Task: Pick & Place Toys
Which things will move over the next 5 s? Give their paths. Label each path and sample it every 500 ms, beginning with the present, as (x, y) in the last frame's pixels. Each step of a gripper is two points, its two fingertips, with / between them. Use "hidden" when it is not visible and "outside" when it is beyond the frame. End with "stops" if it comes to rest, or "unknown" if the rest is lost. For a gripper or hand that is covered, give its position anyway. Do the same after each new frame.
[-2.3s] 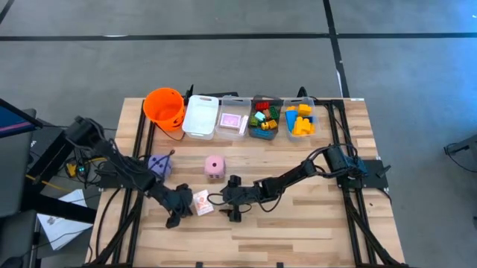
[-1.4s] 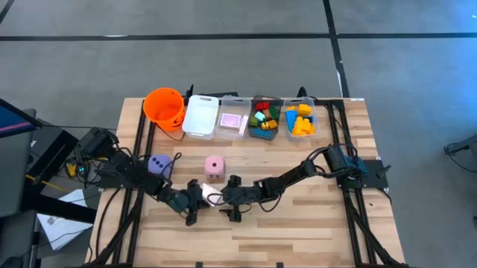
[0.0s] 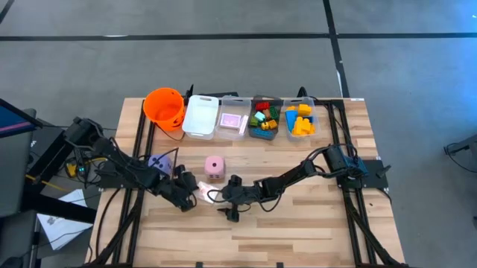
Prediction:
robot's right gripper: (218, 210)/(220, 193) (217, 208)/(220, 191) (217, 206)/(221, 189) stops

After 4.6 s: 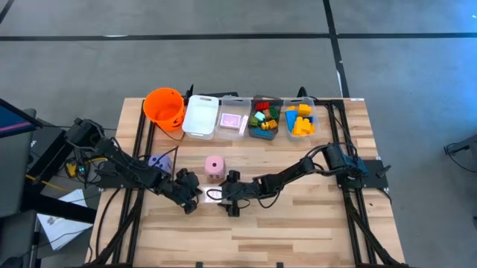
red and white playing card box: (212, 194) (212, 194) (212, 194) (214, 194) (216, 194) (217, 194) (216, 192) (216, 171) (225, 127) (229, 116) (229, 124)
robot's left gripper: (201, 193)/(201, 193) (199, 193)/(199, 193) (197, 196)/(197, 196) (200, 196)/(200, 196) (204, 196)/(204, 196) (205, 193)/(205, 193) (204, 200)/(204, 200) (197, 189)/(197, 189) (186, 165)/(186, 165) (189, 167)/(189, 167) (196, 173)/(196, 173)
robot's right gripper: (218, 204)/(219, 186) (218, 204)/(219, 186) (218, 204)/(219, 186) (218, 204)/(219, 186) (218, 203)/(219, 186) (218, 203)/(219, 186) (218, 201)/(220, 187) (215, 183)/(220, 168) (222, 128)/(234, 118) (223, 119)/(237, 109) (219, 161)/(225, 143)

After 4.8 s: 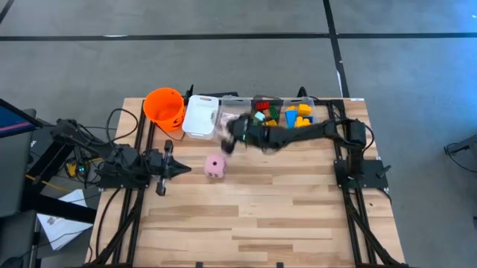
robot's left gripper: (191, 169)/(191, 169) (201, 178)/(201, 178) (202, 174)/(202, 177) (202, 168)/(202, 173) (198, 162)/(199, 166) (188, 157)/(189, 161) (186, 157)/(187, 161) (186, 157)/(187, 161) (186, 158)/(188, 161) (188, 163)/(190, 166) (201, 168)/(202, 171)
robot's right gripper: (218, 134)/(230, 120) (223, 181)/(226, 162) (231, 180)/(235, 161) (227, 184)/(230, 164) (226, 173)/(227, 157) (228, 183)/(228, 166) (225, 171)/(228, 155) (226, 171)/(230, 155) (226, 173)/(229, 156) (221, 175)/(224, 158) (220, 177)/(223, 160)

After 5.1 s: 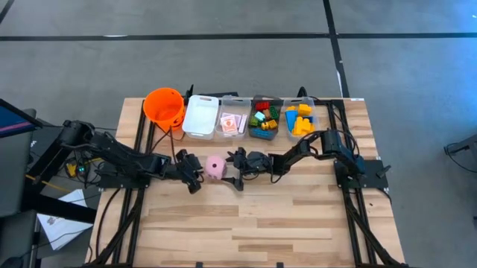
pink foam die: (215, 167) (217, 168) (218, 169) (216, 163) (207, 155) (193, 124) (199, 105) (202, 104) (204, 105) (205, 103) (202, 107)
robot's left gripper: (203, 170)/(204, 173) (205, 172)/(207, 175) (209, 175)/(210, 178) (199, 171)/(200, 174) (181, 158)/(183, 161) (175, 152)/(178, 155) (177, 152)/(180, 155) (177, 152)/(180, 155) (178, 152)/(180, 155) (179, 152)/(182, 154) (187, 131)/(190, 134)
robot's right gripper: (220, 177)/(223, 160) (220, 176)/(223, 159) (220, 175)/(224, 159) (218, 172)/(223, 156) (209, 166)/(213, 149) (194, 135)/(202, 119) (200, 115)/(210, 100) (203, 120)/(211, 105) (209, 115)/(214, 98) (210, 112)/(216, 96) (206, 118)/(211, 101)

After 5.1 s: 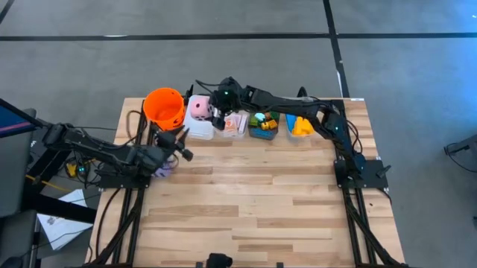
pink foam die: (201, 108) (202, 111) (203, 113) (204, 116) (200, 120) (200, 124) (198, 120) stops
robot's left gripper: (186, 127)/(189, 129) (191, 107)/(194, 109) (201, 109)/(203, 111) (197, 113)/(200, 115) (197, 105)/(200, 108) (202, 111)/(203, 114) (196, 131)/(197, 135) (182, 122)/(183, 125) (169, 134)/(171, 137) (151, 163)/(151, 163) (154, 163)/(154, 163)
robot's right gripper: (206, 119)/(210, 102) (201, 126)/(204, 109) (202, 123)/(206, 106) (203, 118)/(208, 101) (202, 115)/(207, 98) (204, 128)/(208, 111) (192, 165)/(191, 145) (184, 159)/(185, 139) (180, 163)/(180, 144) (176, 159)/(176, 140) (178, 159)/(178, 140)

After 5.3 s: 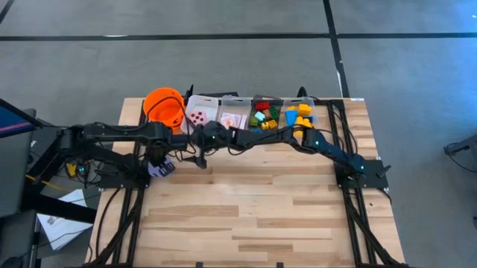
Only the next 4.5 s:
pink foam die: (198, 119) (204, 130) stops
purple foam die: (160, 166) (160, 166) (160, 166) (160, 166) (160, 166) (161, 166) (167, 167) (176, 164) (181, 165) (194, 172)
white plastic bin: (200, 117) (200, 124) stops
robot's left gripper: (154, 163)/(154, 163) (153, 163)/(153, 163) (151, 164)/(151, 164) (151, 165)/(151, 165) (151, 165)/(151, 165) (158, 165)/(158, 165) (169, 168)/(169, 168) (191, 176)/(191, 176) (176, 160)/(176, 160) (205, 171)/(205, 171)
robot's right gripper: (182, 158)/(183, 140) (196, 164)/(196, 147) (205, 158)/(208, 140) (204, 170)/(205, 150) stops

